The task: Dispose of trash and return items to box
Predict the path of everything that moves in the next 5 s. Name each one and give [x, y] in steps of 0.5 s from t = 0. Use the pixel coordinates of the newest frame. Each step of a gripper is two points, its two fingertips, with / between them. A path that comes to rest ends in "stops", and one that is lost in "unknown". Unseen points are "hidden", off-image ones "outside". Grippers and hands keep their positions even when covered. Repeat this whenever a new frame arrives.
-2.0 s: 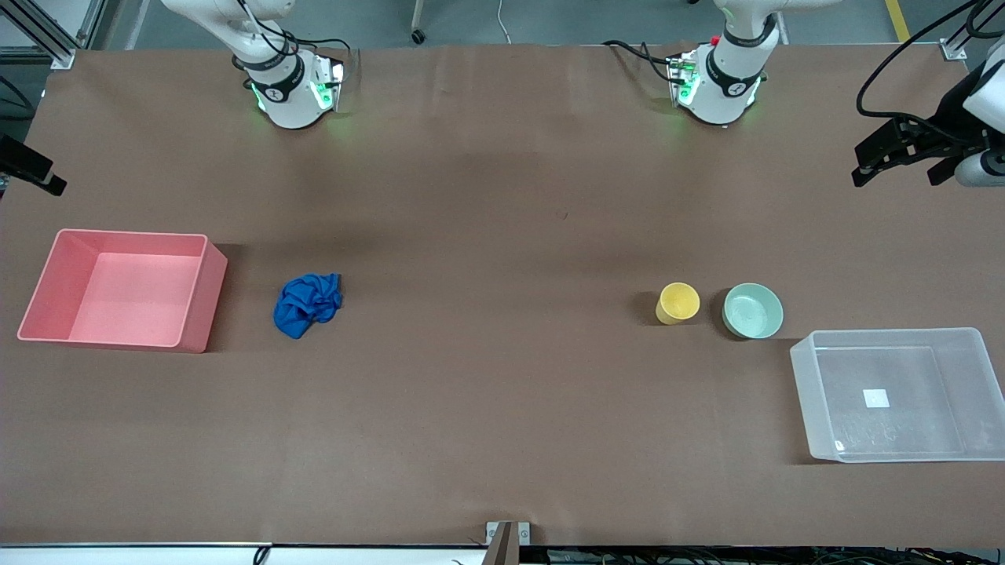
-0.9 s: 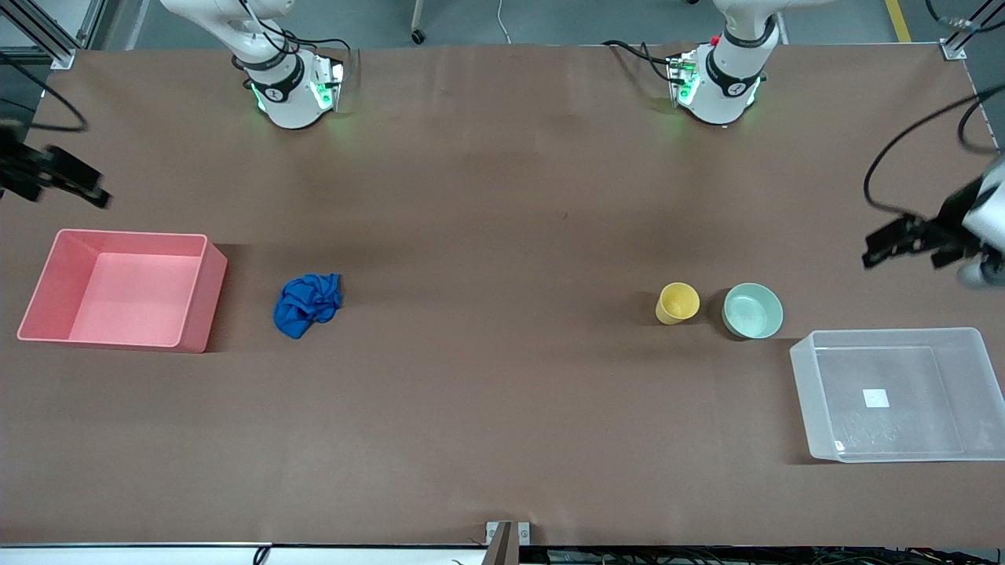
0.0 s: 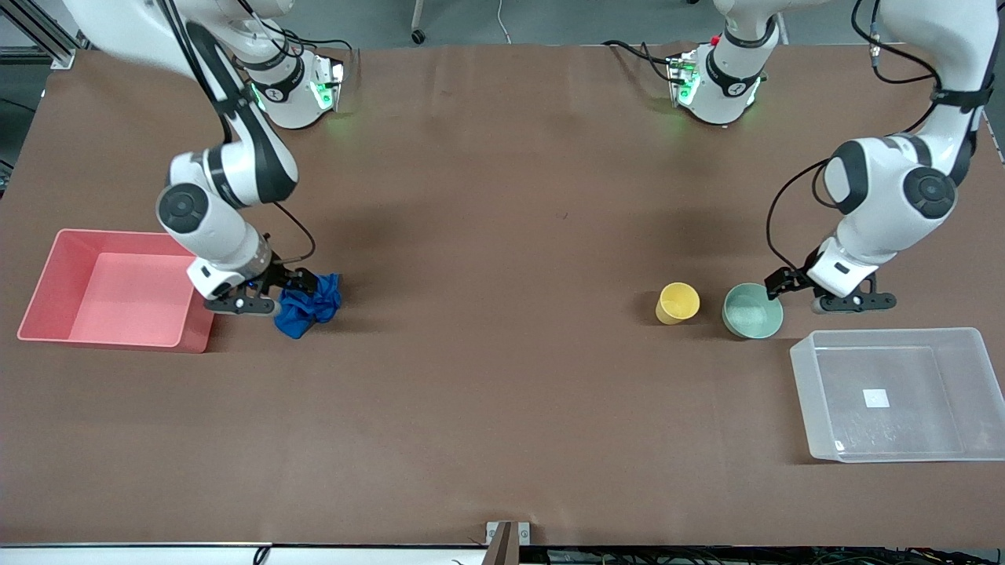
crumpled blue cloth: [308, 304] [308, 304] [308, 303] [278, 288] [149, 272] [146, 280] [163, 294] stops
mint green bowl: [752, 311] [752, 311] [752, 311] [760, 318] [835, 323] [900, 376] [880, 401] [874, 405] stops
robot's left gripper: [771, 297]/[813, 295] [755, 307]/[794, 305] [763, 319]/[783, 318] [784, 322]/[785, 322] [864, 327]/[865, 327] [936, 386]/[937, 386] [915, 408]/[916, 409] [896, 411]/[904, 413] [916, 395]/[949, 400] [808, 335]/[845, 342] [734, 311]/[767, 315]
robot's right gripper: [268, 291]/[310, 293] [284, 304]/[322, 305] [294, 307]/[306, 308] [265, 291]/[270, 292] [134, 277]/[139, 277] [127, 285]/[132, 285] [129, 291]/[154, 290] [73, 256]/[127, 264] outside/[48, 196] outside/[63, 200] outside/[64, 198]

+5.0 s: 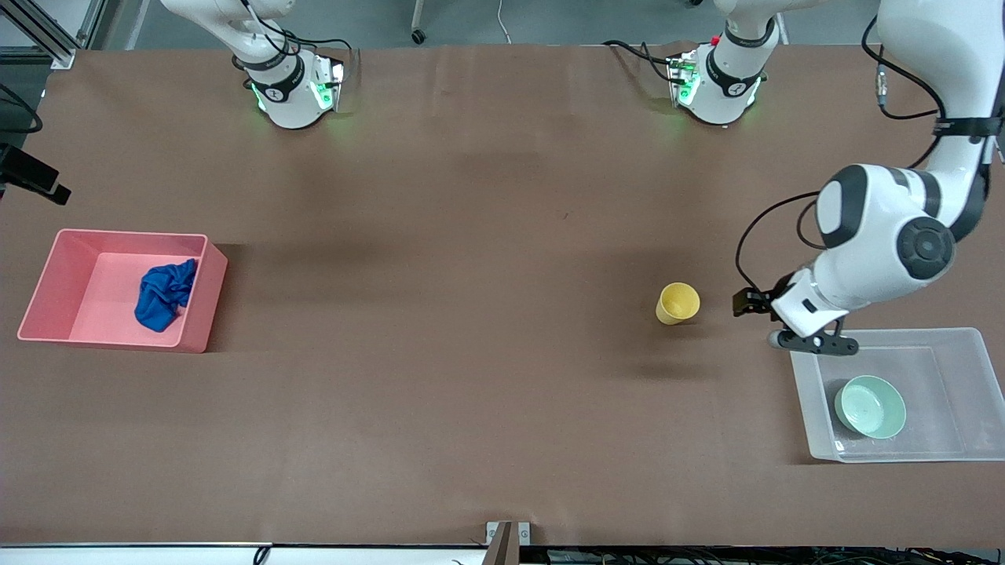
yellow cup: [677, 303] [677, 303] [677, 303] [682, 306] [697, 314] [712, 322] [749, 339] [807, 363] [864, 386] [884, 396] [884, 397]
robot's left gripper: [736, 311]/[770, 316] [696, 301]/[728, 304] [680, 296]/[710, 300] [688, 299]/[696, 300] [693, 304]/[695, 304] [705, 317]/[707, 317] [802, 350]/[804, 350] [892, 387]/[895, 387] [899, 400]/[901, 401] [894, 401]/[911, 405] [900, 393]/[959, 408]

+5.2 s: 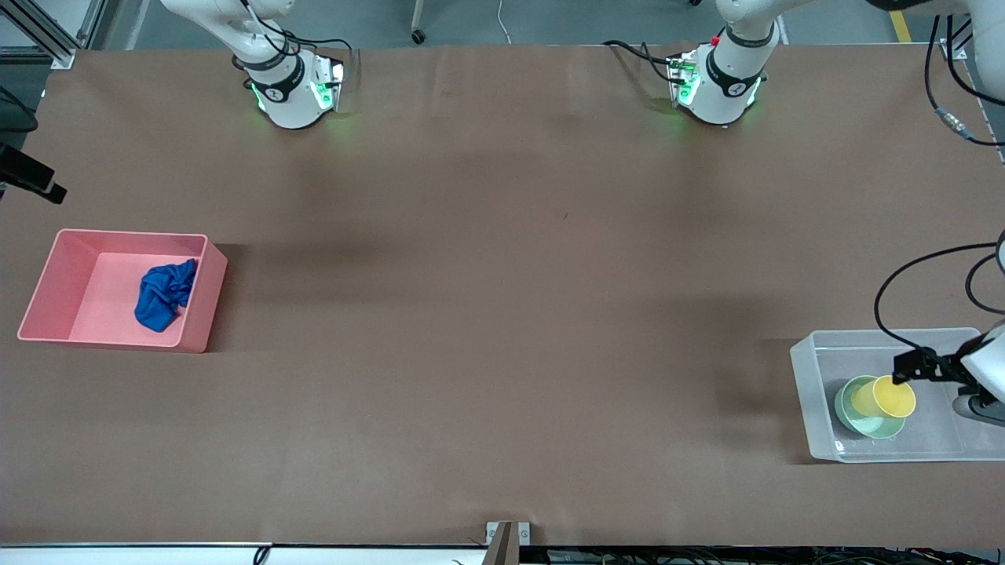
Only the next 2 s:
robot's left gripper: [895, 379]/[955, 394] [847, 325]/[909, 336] [815, 269]/[880, 278] [829, 237]/[901, 247] [853, 196]/[927, 202]

